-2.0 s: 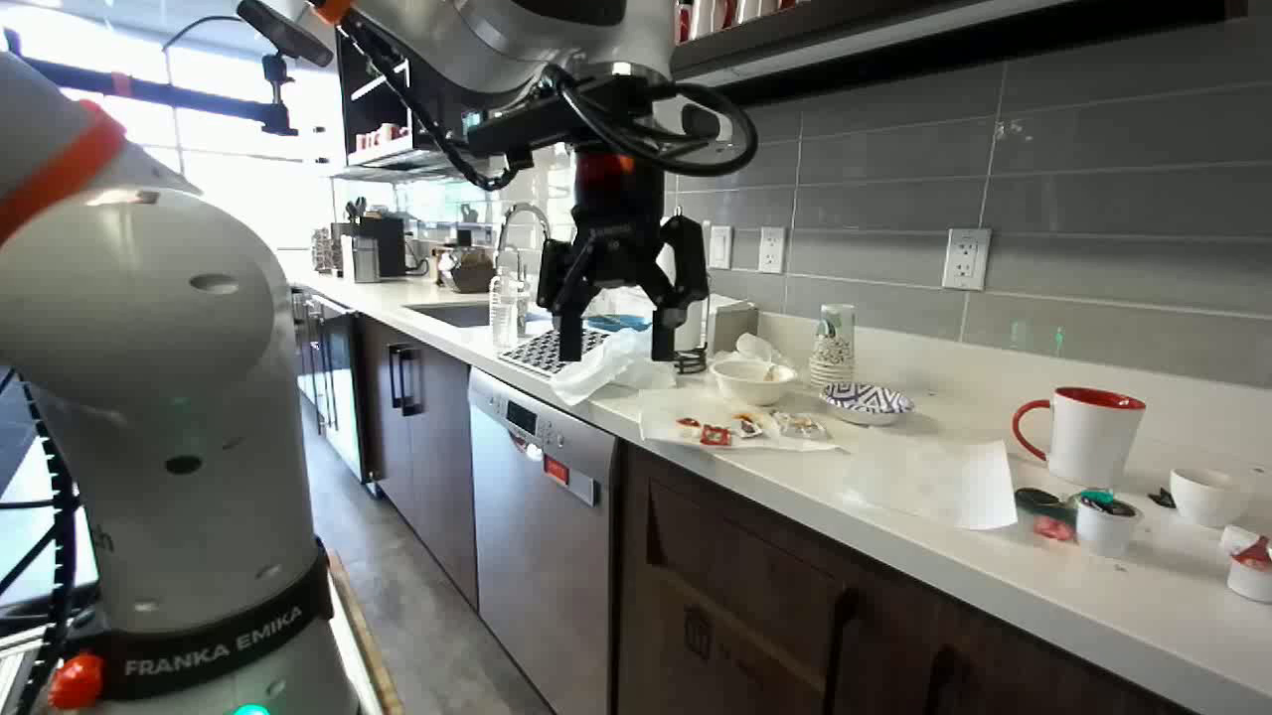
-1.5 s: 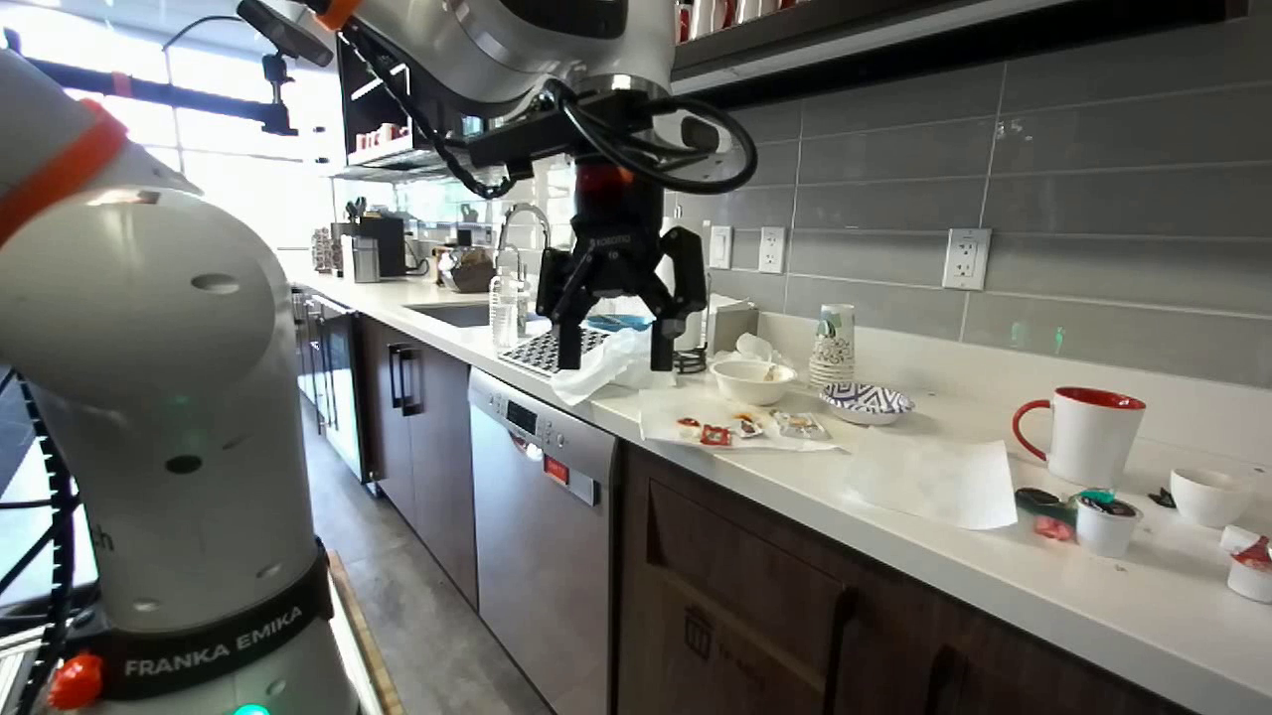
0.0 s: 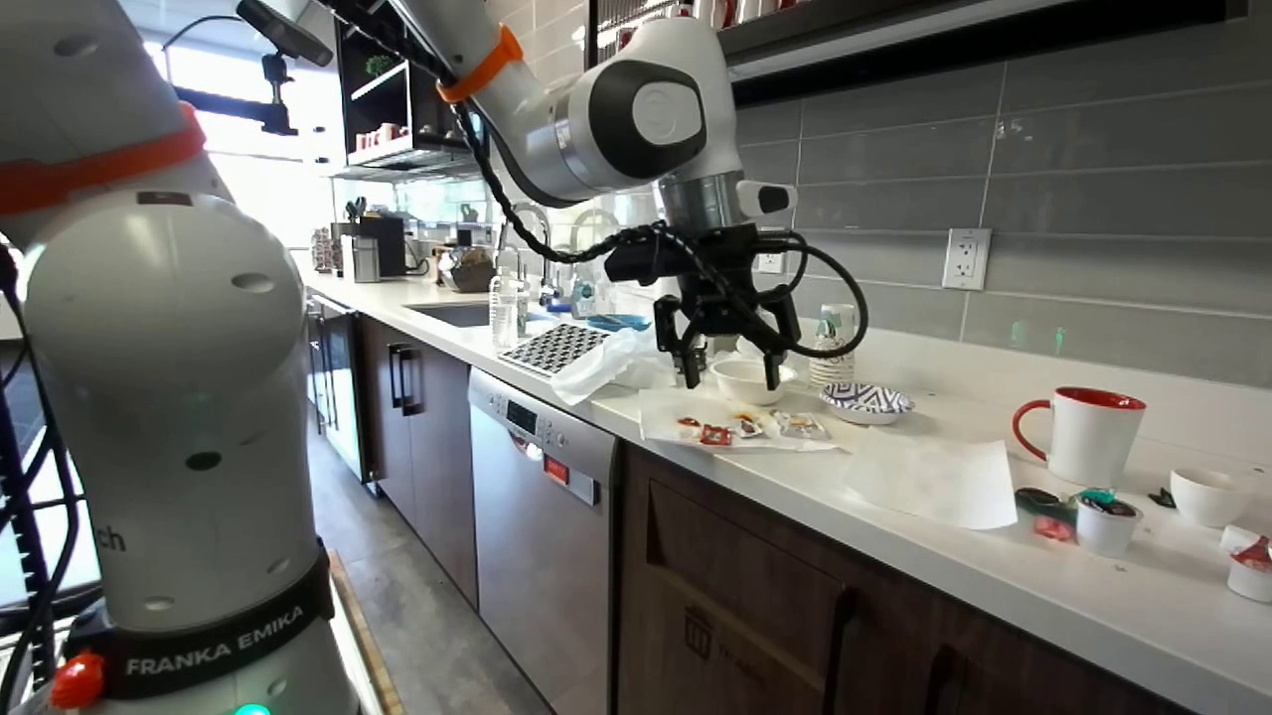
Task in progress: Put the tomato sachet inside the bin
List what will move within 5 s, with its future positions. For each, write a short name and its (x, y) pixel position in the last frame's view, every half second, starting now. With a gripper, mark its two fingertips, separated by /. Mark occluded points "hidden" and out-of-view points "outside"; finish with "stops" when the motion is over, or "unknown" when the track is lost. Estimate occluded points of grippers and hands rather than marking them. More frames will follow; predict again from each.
gripper: (773, 386)/(699, 386) (721, 388)/(657, 382) (717, 390)/(655, 383) (713, 405)/(654, 401) (730, 418)/(679, 414) (737, 430)/(698, 427) (728, 437)/(711, 436) (721, 436)/(721, 436) (732, 430)/(713, 430) (751, 428)/(700, 425) (743, 437)/(712, 435)

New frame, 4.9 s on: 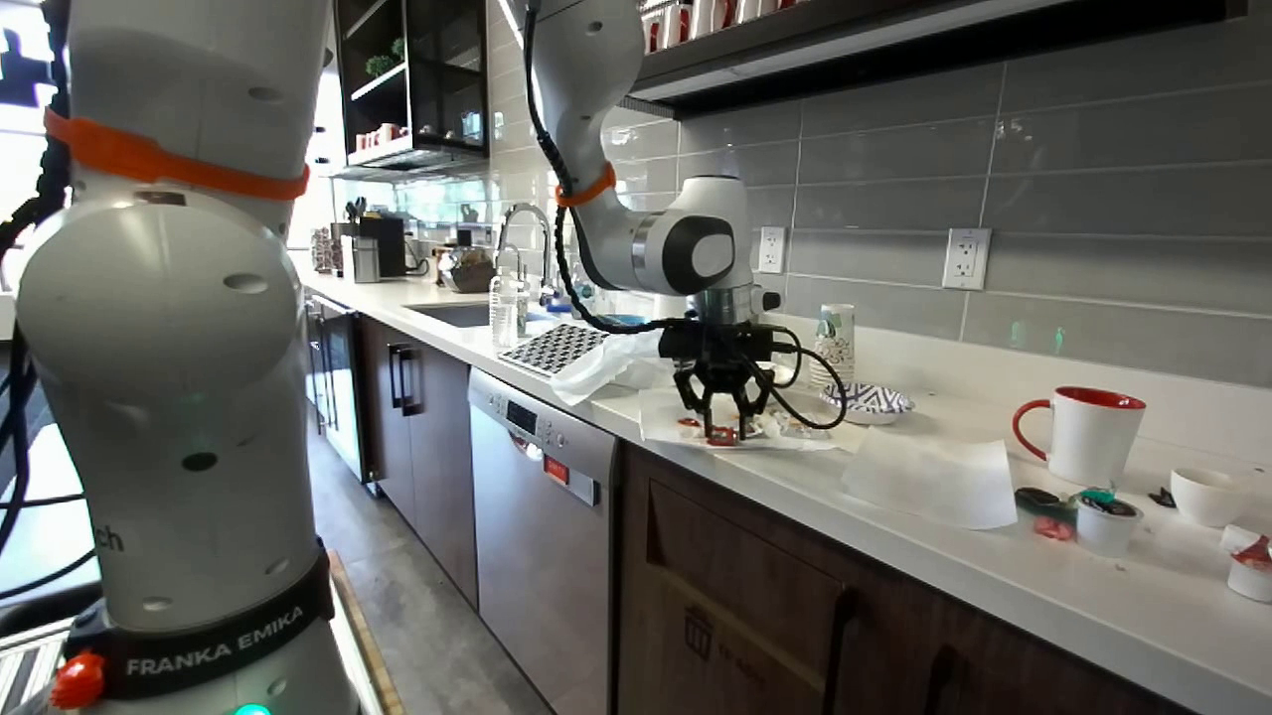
gripper: (744, 436)/(711, 434) (753, 437)/(704, 433) (740, 440)/(721, 438) (742, 439)/(721, 437) (740, 439)/(721, 438) (751, 437)/(710, 434) (741, 439)/(721, 438) (756, 434)/(708, 431) (740, 436)/(725, 435) (734, 431)/(733, 431) (728, 403)/(728, 403)

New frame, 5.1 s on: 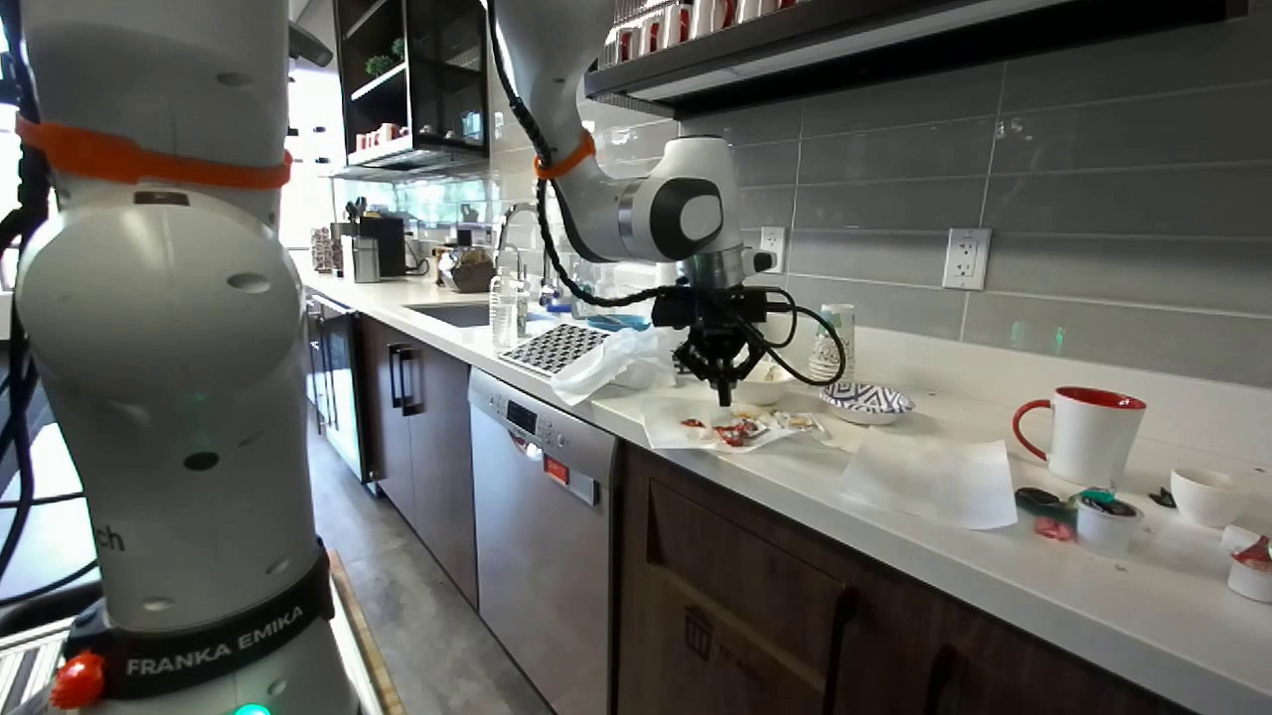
red tomato sauce sachet: (731, 435) (731, 435) (731, 435) (731, 435) (733, 435) (736, 435) (739, 434) (734, 425) (713, 415) (680, 432) (663, 477)
gripper: (728, 403)/(727, 403) (758, 412)/(722, 413) (763, 420)/(712, 420) (756, 427)/(719, 427) (757, 429)/(722, 429) (751, 434)/(737, 434) (745, 434)/(744, 434) (746, 415)/(746, 415) (729, 398)/(729, 398) (690, 415)/(689, 415) (667, 470)/(666, 469)

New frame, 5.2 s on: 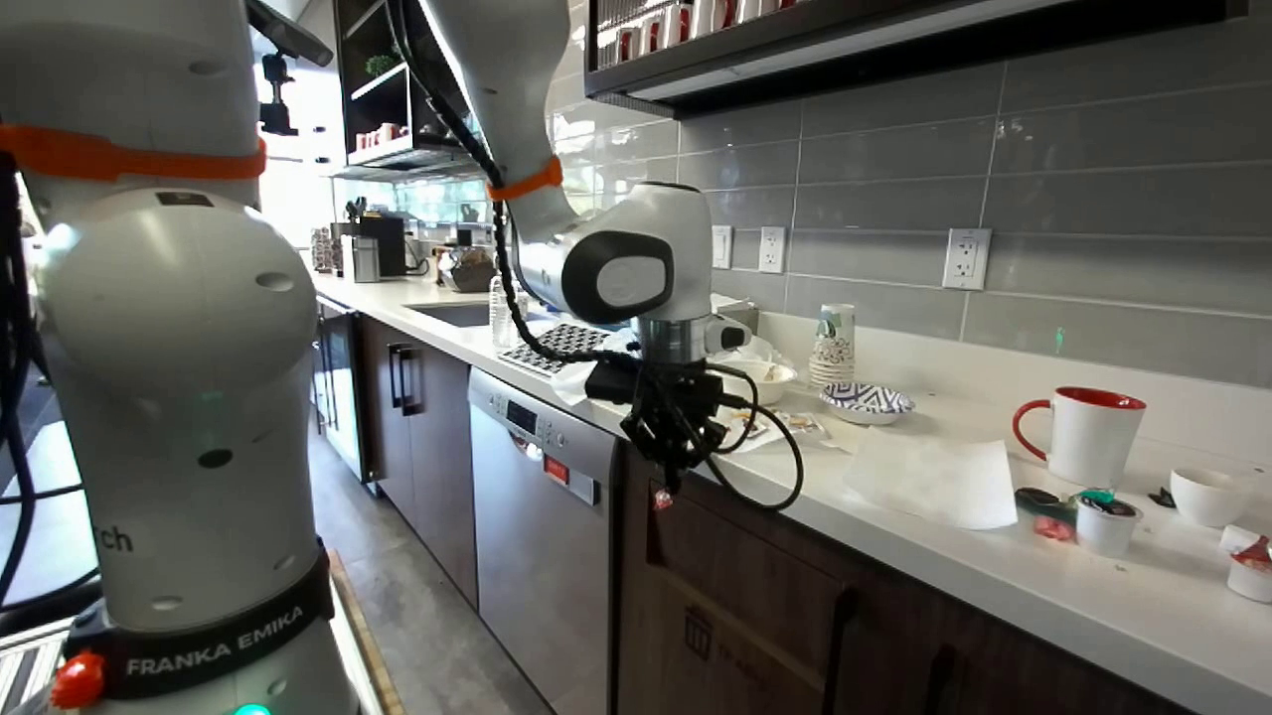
red tomato sauce sachet: (664, 496) (666, 508) (670, 514) (674, 519) (678, 528) (680, 555) (684, 578) (701, 577) (719, 576) (729, 591) (727, 614)
gripper: (674, 489)/(673, 488) (675, 498)/(674, 498) (681, 494)/(680, 494) (683, 487)/(682, 487) (686, 516)/(686, 516) (688, 534)/(687, 534) (693, 572)/(692, 572) (702, 569)/(702, 569) (735, 563)/(735, 563) (741, 583)/(740, 583) (739, 596)/(738, 596)

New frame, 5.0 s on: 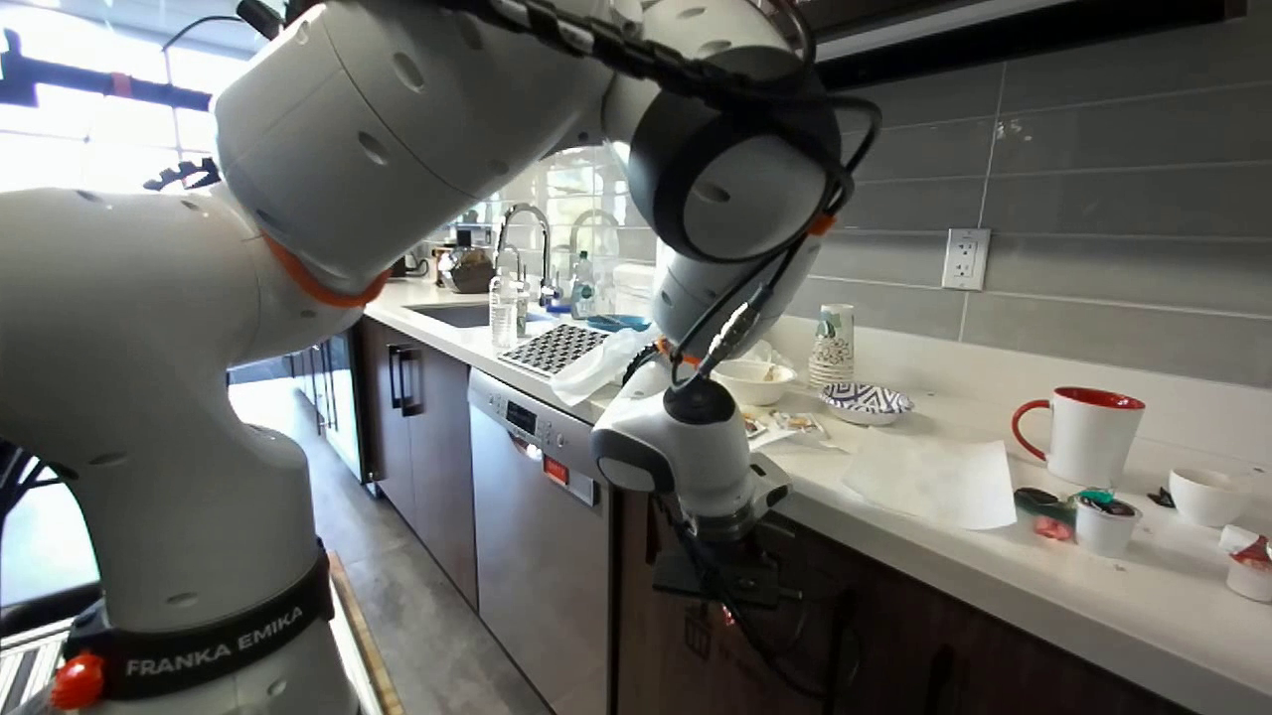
dark brown bin flap: (737, 570) (737, 570) (737, 570) (738, 570) (742, 568) (746, 566) (752, 563) (756, 561) stops

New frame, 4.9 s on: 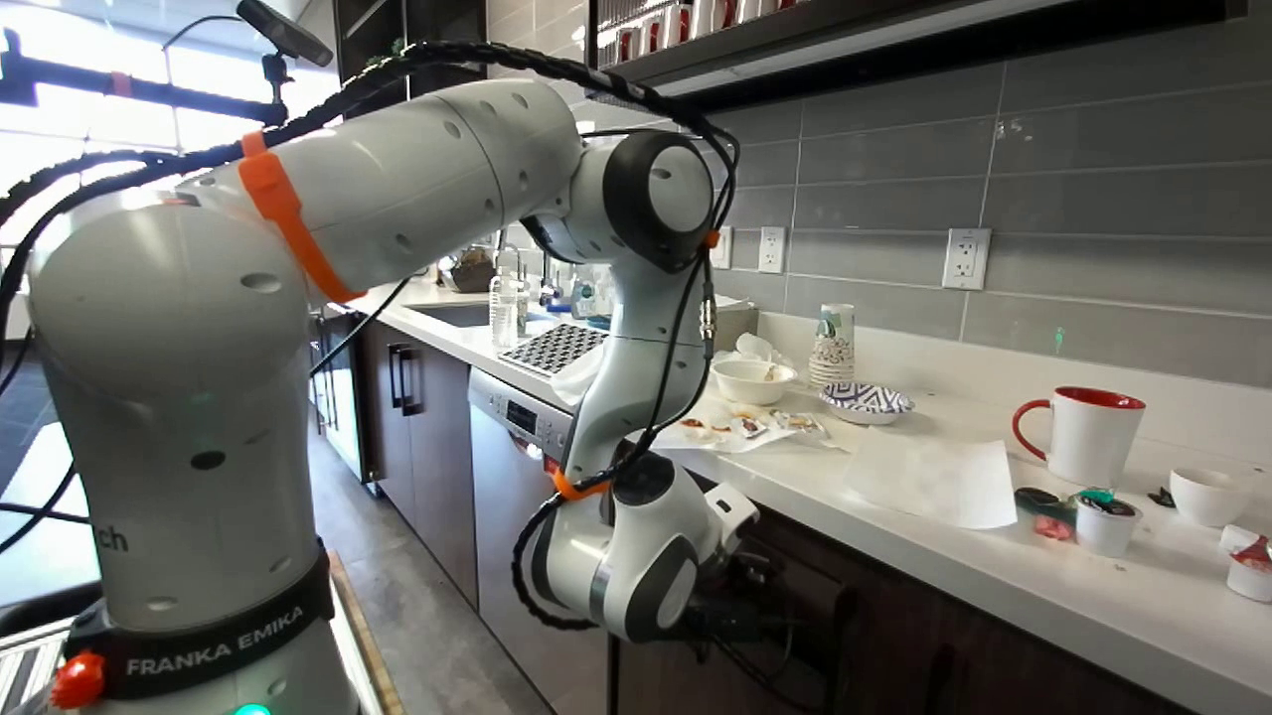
gripper: (738, 600)/(738, 600) (738, 601)/(738, 601) (740, 602)/(740, 602) (743, 599)/(742, 599) (750, 595)/(749, 595) (751, 594)/(750, 594) (755, 594)/(746, 595) (767, 590)/(730, 593) (771, 590)/(717, 591) (766, 583)/(712, 578) (759, 576)/(707, 564)

